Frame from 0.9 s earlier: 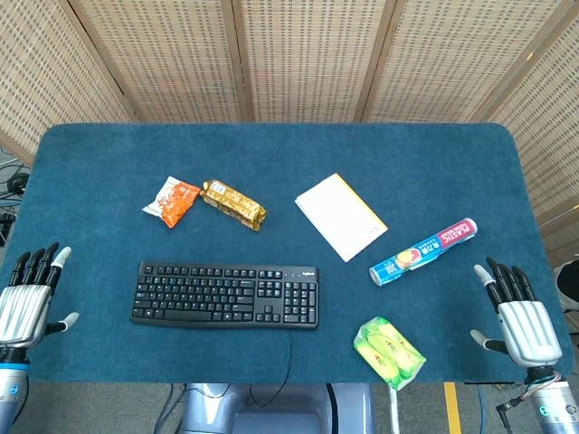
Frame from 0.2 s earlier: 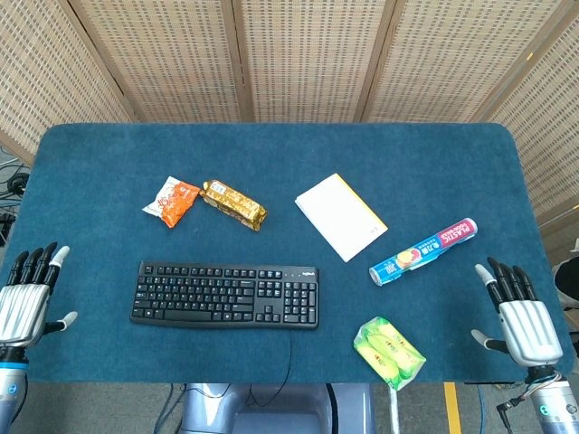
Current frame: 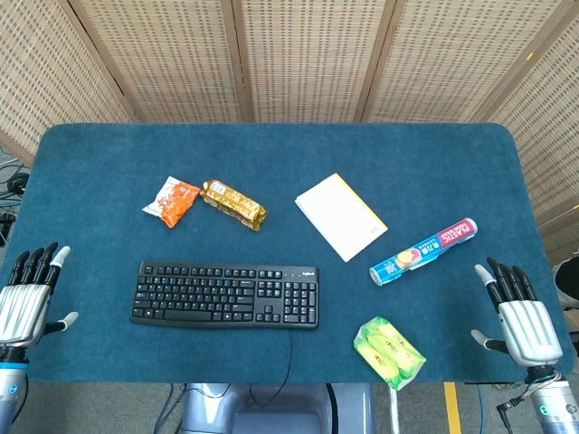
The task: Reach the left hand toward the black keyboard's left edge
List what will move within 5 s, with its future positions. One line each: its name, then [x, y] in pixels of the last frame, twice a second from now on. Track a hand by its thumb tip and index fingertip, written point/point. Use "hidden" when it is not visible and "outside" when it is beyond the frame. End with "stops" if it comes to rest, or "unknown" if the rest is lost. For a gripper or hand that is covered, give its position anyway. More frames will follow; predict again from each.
left robot hand: [76, 314]/[68, 248] [78, 314]/[70, 248] [71, 289]/[74, 242] [84, 302]/[102, 265] [99, 317]/[121, 286] [104, 308]/[124, 281] [111, 304]/[129, 279] [118, 304]/[135, 279] [122, 304]/[139, 279] stops

